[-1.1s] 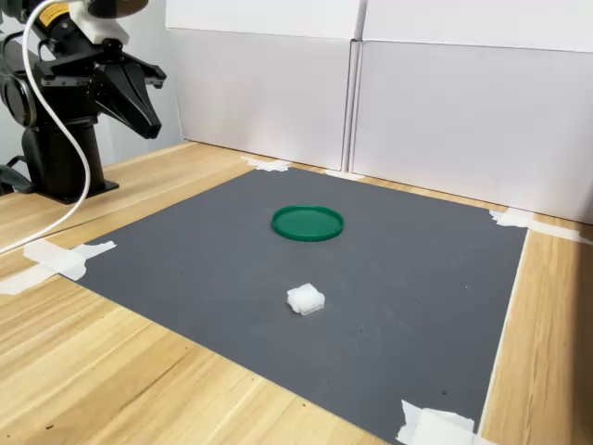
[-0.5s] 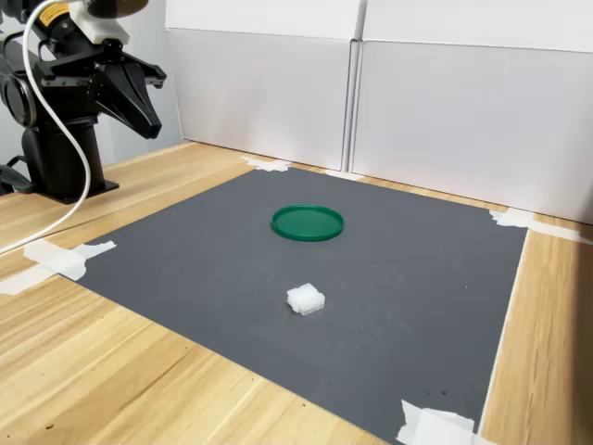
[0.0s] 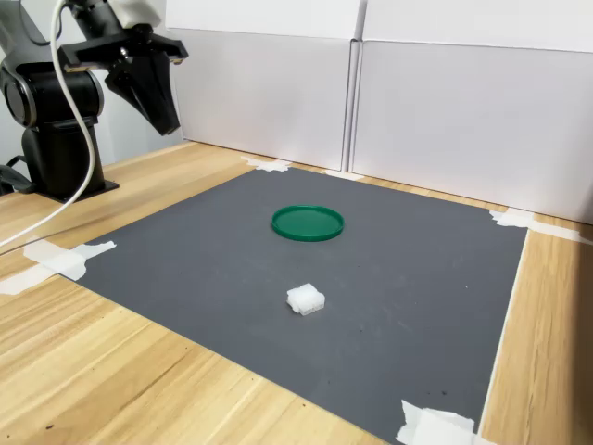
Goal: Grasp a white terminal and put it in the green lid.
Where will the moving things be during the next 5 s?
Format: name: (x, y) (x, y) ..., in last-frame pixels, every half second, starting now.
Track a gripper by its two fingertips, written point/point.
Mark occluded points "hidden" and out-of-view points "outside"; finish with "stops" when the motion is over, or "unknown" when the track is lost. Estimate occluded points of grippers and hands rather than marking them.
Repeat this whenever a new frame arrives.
white terminal block: (306, 299) (306, 299) (306, 299) (306, 299) (306, 299) (306, 299) hidden hidden (322, 220) (300, 149) (298, 197)
black robot gripper: (168, 133)/(174, 129) (240, 127)/(245, 123) (276, 153)/(279, 148) (280, 223)/(282, 217) (297, 244)/(296, 233) (308, 283)/(303, 265) (308, 318)/(304, 298) (314, 295)/(311, 280) (319, 233)/(312, 221) (305, 157)/(289, 149) (300, 205)/(285, 197)

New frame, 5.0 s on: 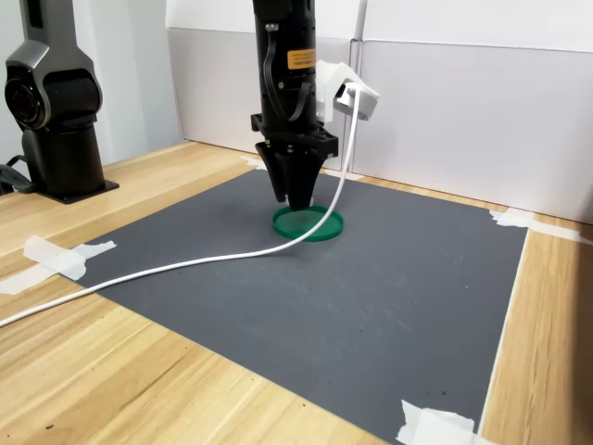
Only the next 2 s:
white terminal block: (298, 200) (291, 220) stops
black robot gripper: (300, 209)/(284, 200) (313, 217)/(285, 200) outside outside outside

